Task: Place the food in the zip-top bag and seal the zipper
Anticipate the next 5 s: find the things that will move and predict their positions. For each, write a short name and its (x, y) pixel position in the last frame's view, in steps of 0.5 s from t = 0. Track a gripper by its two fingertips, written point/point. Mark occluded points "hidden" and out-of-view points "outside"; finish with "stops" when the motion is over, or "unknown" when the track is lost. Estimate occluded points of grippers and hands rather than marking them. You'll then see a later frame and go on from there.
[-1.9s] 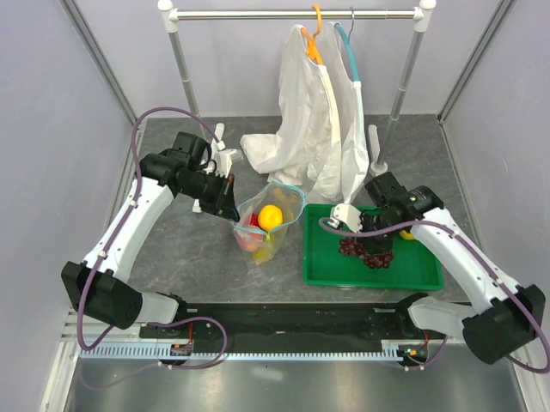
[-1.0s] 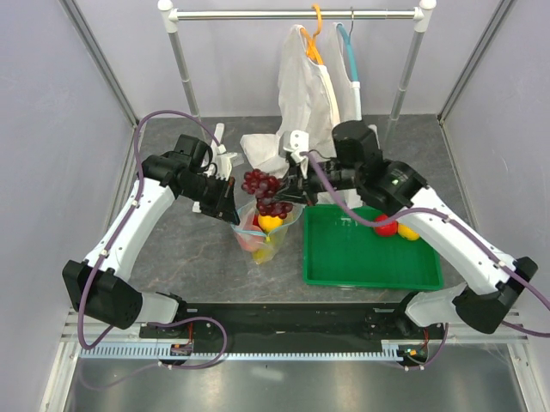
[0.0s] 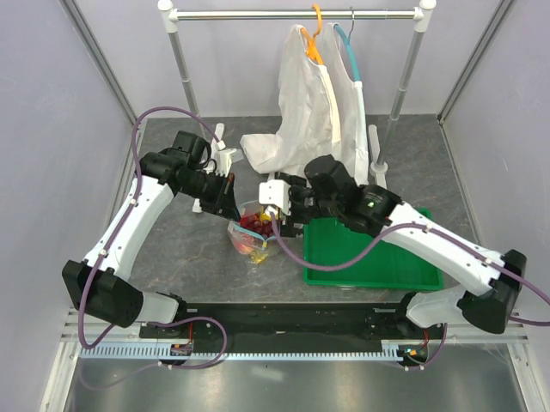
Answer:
bright red fruit: hidden (385, 226) hidden hidden (385, 241) (350, 246) (292, 239) (261, 216) (264, 213) (267, 210) (269, 209)
robot's right gripper: (273, 226)/(274, 193) (347, 268)/(348, 237) (382, 257)/(386, 230) (383, 243)/(383, 216) (387, 251)/(386, 228) (356, 264)/(350, 243) (286, 240)/(283, 214) (271, 227)/(272, 195) (344, 263)/(345, 230) (397, 254)/(405, 226) (404, 243)/(410, 215)

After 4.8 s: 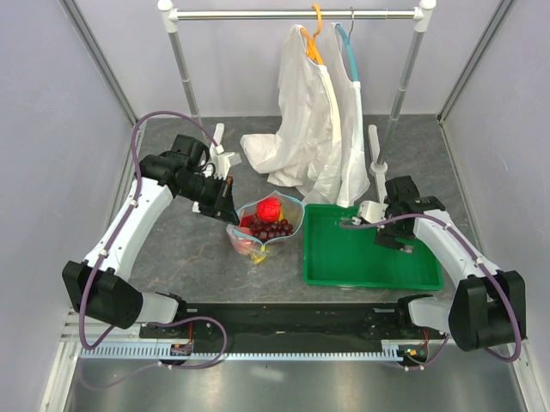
clear zip-top bag with blue zipper: (265, 227) (265, 227) (265, 227) (265, 227) (265, 227) (265, 227) (264, 227) (260, 229) (250, 229) (242, 227) (241, 228)
bunch of dark red grapes: (271, 229) (271, 229) (271, 229) (271, 229) (271, 229) (271, 229) (271, 229) (269, 229) (261, 230) (255, 228) (253, 230)
bright red fruit: (269, 209) (269, 209) (269, 209) (269, 209) (269, 209) (269, 209) hidden hidden (259, 211) (249, 209) (250, 209)
yellow lemon: hidden (411, 238) (417, 249) (405, 250) (356, 251) hidden (273, 204) (259, 216) (238, 225) (227, 226) (229, 226)
robot's left gripper: (239, 223)/(239, 223) (239, 223)/(239, 223) (240, 223)/(240, 223) (240, 223)/(240, 223) (240, 223)/(240, 223) (238, 222)/(238, 222) (238, 221)/(238, 221) (235, 218)/(235, 218) (222, 210)/(222, 210) (224, 217)/(224, 217) (226, 215)/(226, 215)
robot's right gripper: (405, 246)/(412, 218) (405, 248)/(409, 221) (409, 263)/(410, 237) (409, 263)/(409, 243) (350, 264)/(343, 243) (292, 277)/(281, 251) (256, 216)/(262, 192) (249, 230)/(256, 201) (265, 231)/(270, 205) (262, 258)/(270, 244) (245, 247)/(256, 239)

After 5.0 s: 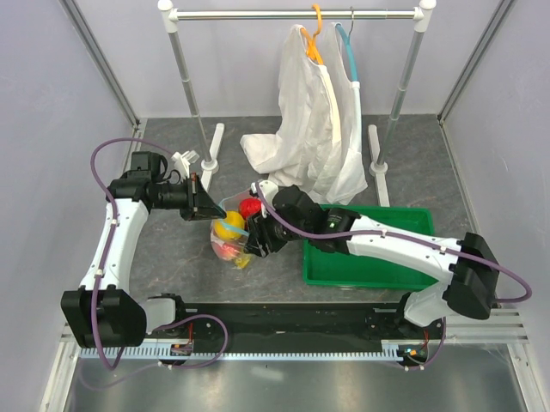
clear zip-top bag with blue zipper: (241, 228) (241, 228) (253, 244) (258, 249) (261, 250) (262, 253) (262, 257) (263, 260) (268, 270) stops
bunch of dark red grapes: (253, 230) (252, 232) (264, 251) (271, 259) (276, 259) (277, 260) hidden hidden (277, 262) (276, 267) (271, 270)
bright red fruit: (250, 209) (248, 209) (250, 228) (253, 235) (253, 238) (251, 241) (255, 242) (255, 246) (257, 253) hidden hidden
yellow lemon: (229, 226) (228, 227) (239, 253) (246, 262) (250, 266) (249, 270) (247, 274) (249, 278) (250, 282) (251, 276) (246, 276)
robot's left gripper: (226, 215)/(226, 215) (226, 217)/(226, 217) (210, 213)/(223, 223) (217, 221)/(225, 257) (242, 220)/(238, 256) (264, 223)/(260, 260) (277, 225)/(271, 259) (277, 232)/(268, 267) (283, 233)/(273, 270) (285, 253)/(281, 265) (269, 253)/(269, 253)
robot's right gripper: (245, 249)/(256, 240) (252, 229)/(252, 229) (265, 235)/(265, 235) (282, 242)/(282, 242) (284, 241)/(284, 241) (278, 244)/(278, 244) (277, 255)/(277, 255) (277, 255)/(277, 255) (282, 261)/(282, 261) (283, 257)/(283, 257) (286, 262)/(280, 228)

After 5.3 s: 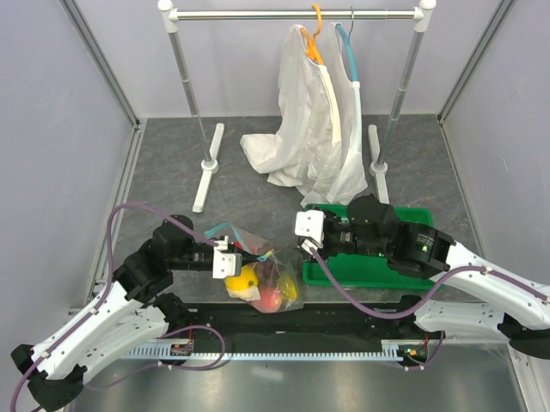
bunch of dark red grapes: (267, 271) (269, 272) (269, 266) (271, 261) (272, 262) (272, 262) (271, 262) (271, 264) (271, 263) (272, 259) (272, 255)
bright red fruit: (243, 251) (245, 261) (245, 264) (244, 261) (243, 261) (242, 262) (241, 264) (239, 266) (239, 265) (239, 263) (236, 261)
yellow lemon: (241, 279) (244, 283) (248, 282) (252, 280) (254, 280) (255, 281) (255, 283) (254, 285) (255, 284) (256, 281) (255, 276)
robot's left gripper: (262, 258)/(262, 258) (263, 257)/(263, 257) (261, 250)/(261, 250) (255, 229)/(260, 251) (271, 234)/(273, 245) (276, 239)/(276, 240) (265, 245)/(265, 245) (267, 248)/(267, 248) (267, 248)/(267, 248) (262, 243)/(262, 243) (246, 244)/(246, 244)
robot's right gripper: (293, 247)/(296, 223) (275, 265)/(276, 240) (269, 246)/(269, 246) (275, 244)/(275, 244) (278, 246)/(278, 246) (279, 246)/(279, 246) (283, 245)/(283, 245) (274, 259)/(273, 238) (267, 247)/(267, 247) (275, 244)/(275, 244) (282, 241)/(282, 241)

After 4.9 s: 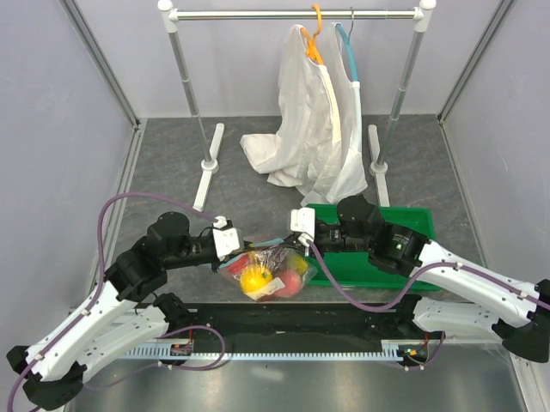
clear zip-top bag with blue zipper: (266, 270) (263, 260) (263, 255) (253, 251) (247, 250) (245, 257) (243, 263) (243, 267) (252, 266) (249, 254) (228, 230)
bunch of dark red grapes: (272, 258) (271, 248) (268, 240) (252, 234) (244, 235) (247, 242) hidden hidden hidden (262, 254) (243, 237)
bright red fruit: (238, 263) (231, 258) (234, 250) (222, 253) (220, 255) (227, 252) (226, 255) (224, 257) (231, 254) (233, 234) (231, 209)
yellow lemon: (256, 279) (253, 270) (256, 261) (242, 257) (244, 258) (248, 264) (247, 267) (246, 269) (255, 268) (239, 260) (216, 231)
robot's left gripper: (252, 245)/(252, 245) (235, 244)/(235, 244) (222, 241)/(222, 241) (195, 253)/(195, 253) (202, 248)/(202, 248) (222, 241)/(222, 241) (221, 245)/(221, 245) (220, 246)/(220, 246) (203, 246)/(206, 252) (172, 198)/(203, 220) (158, 169)/(196, 181)
robot's right gripper: (281, 243)/(281, 243) (288, 232)/(288, 232) (298, 223)/(298, 223) (304, 212)/(304, 212) (278, 236)/(285, 204) (256, 266)/(251, 236) (252, 256)/(251, 230) (250, 243)/(250, 243) (256, 241)/(256, 241) (255, 234)/(255, 234) (211, 206)/(211, 206)

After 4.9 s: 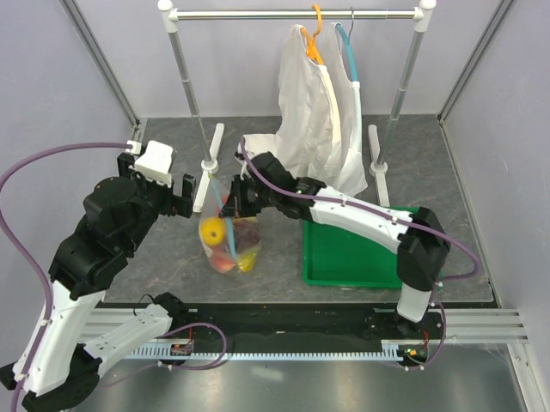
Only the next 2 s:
clear zip-top bag with blue zipper: (229, 227) (225, 243) (233, 241) stops
bunch of dark red grapes: (245, 233) (236, 256) stops
bright red fruit: (228, 206) (247, 226) (255, 230) stops
yellow lemon: (213, 231) (228, 232) (243, 230) (235, 230) (235, 230)
robot's left gripper: (157, 169)/(195, 181) (162, 176)/(198, 186) (174, 194)/(207, 205) (200, 204)/(227, 217) (191, 200)/(219, 209)
robot's right gripper: (221, 215)/(221, 215) (244, 240)/(244, 240) (258, 234)/(280, 239) (285, 232)/(305, 217) (367, 204)/(397, 195)

